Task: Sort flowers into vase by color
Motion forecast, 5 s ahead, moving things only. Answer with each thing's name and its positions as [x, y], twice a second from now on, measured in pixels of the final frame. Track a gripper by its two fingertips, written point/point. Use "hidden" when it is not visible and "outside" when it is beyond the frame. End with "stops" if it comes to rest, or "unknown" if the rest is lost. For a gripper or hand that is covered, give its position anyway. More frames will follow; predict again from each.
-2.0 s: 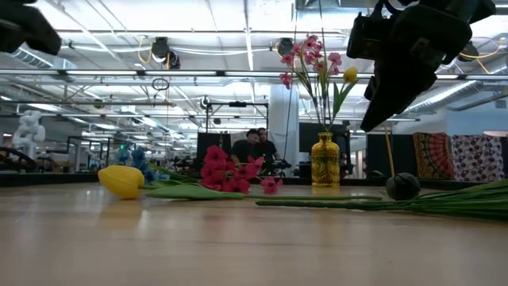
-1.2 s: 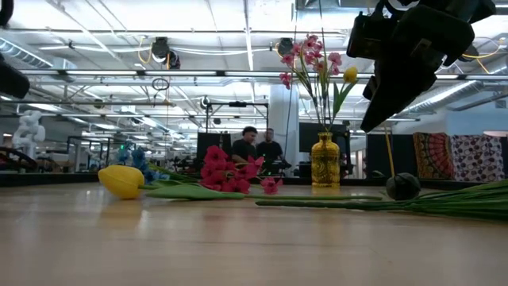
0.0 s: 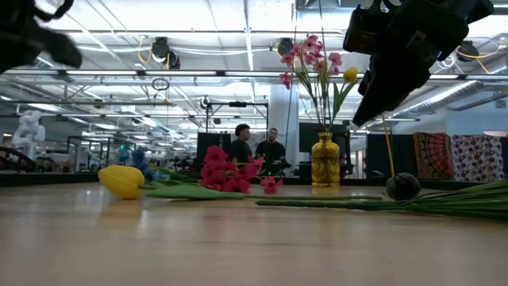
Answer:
robot's left gripper: outside [61, 47]/[80, 33] [60, 22]/outside outside outside outside outside outside outside outside outside
robot's right gripper: [354, 123]/[354, 123] [355, 123]/[355, 123] [347, 118]/[347, 118] [332, 105]/[332, 105] [328, 104]/[328, 104] [325, 100]/[325, 100] stops

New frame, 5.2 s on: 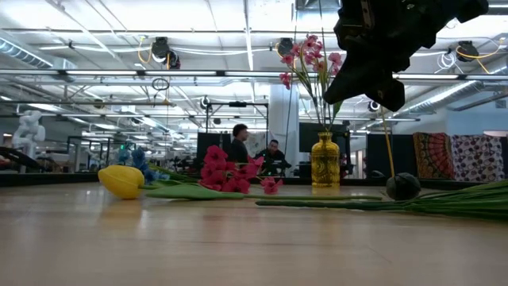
black tulip: hidden hidden hidden hidden [196, 76] [218, 70] [216, 63] [216, 60] [230, 41] [245, 44] [254, 56]
robot's left gripper: outside outside outside [97, 33]/[96, 32] [166, 77]/[166, 77] [189, 71]/[189, 70] [184, 61]/[185, 59] [183, 60]/[184, 58] [201, 37]/[201, 35] [210, 36]/[210, 34] [210, 53]/[215, 41]
robot's right gripper: [325, 100]/[325, 100] [325, 100]/[325, 100] [323, 98]/[323, 98] [318, 85]/[318, 85] [303, 45]/[303, 45] [247, 43]/[247, 43] [226, 57]/[226, 57] [220, 54]/[223, 49] [224, 59]/[225, 52] [229, 60]/[229, 60] [235, 72]/[235, 72]

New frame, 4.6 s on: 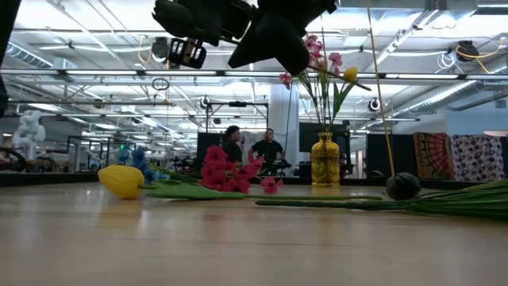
black tulip: [248, 46] [256, 58] [311, 94] [307, 55] [286, 16] [268, 11] [264, 13] [260, 14] [257, 15] hidden hidden
robot's left gripper: [212, 43]/[212, 41] [212, 56]/[216, 42] [199, 27]/[200, 16] [167, 4]/outside outside outside outside outside outside outside outside
robot's right gripper: [231, 63]/[231, 63] [240, 77]/[240, 77] [271, 100]/[271, 100] [262, 65]/[262, 65] outside outside outside outside outside outside outside

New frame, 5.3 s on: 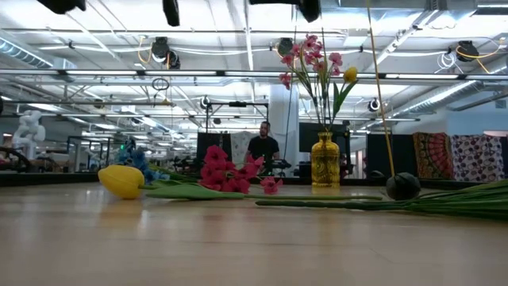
robot's right gripper: outside/[249, 1] [306, 16]/[312, 29] outside/[323, 12] outside/[317, 4] outside/[313, 2] outside/[312, 1] outside/[307, 4] outside/[309, 6] [350, 48]/[356, 55] [318, 90]/[322, 99] [281, 69]/[290, 81]

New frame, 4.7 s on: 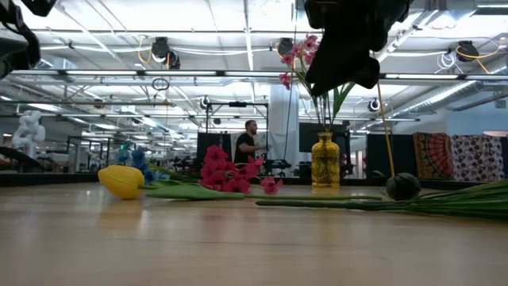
robot's left gripper: outside [93, 17]/[85, 1] [88, 61]/[82, 51] [87, 74]/[81, 66] [94, 61]/[88, 52] [98, 63]/[94, 54] [96, 65]/[91, 56] [92, 66]/[85, 56] [91, 66]/[84, 57] [89, 66]/[81, 56] [87, 66]/[78, 56]
robot's right gripper: [308, 82]/[312, 93] [265, 51]/[275, 65] [262, 46]/[271, 59] [269, 76]/[270, 77] [343, 80]/[344, 80] [390, 72]/[391, 72] [436, 105]/[437, 106] [428, 140]/[438, 141] [395, 150]/[433, 155] [387, 174]/[416, 176] [395, 217]/[429, 219]

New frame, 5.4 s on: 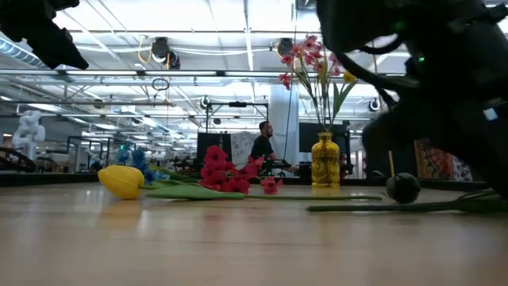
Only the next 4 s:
black tulip: [402, 188] [375, 185] [372, 186] [367, 186] [365, 185] [326, 186] [279, 185] [300, 186] [294, 186]
yellow tulip with green leaves: [210, 190] [210, 190] [210, 190] [210, 190] [210, 190] [171, 190] [119, 190] stops
blue flower sprig with long leaves: [488, 203] [446, 191] [444, 190] [435, 188] [429, 188] [378, 188] [343, 188] [368, 182] [354, 189]
robot's right gripper: outside [482, 200]/[504, 192] [388, 206]/[413, 208] [343, 194]/[362, 198] [333, 197]/[351, 201] [350, 213]/[371, 215] [389, 221]/[390, 221] [378, 114]/[378, 114] [418, 107]/[418, 108]

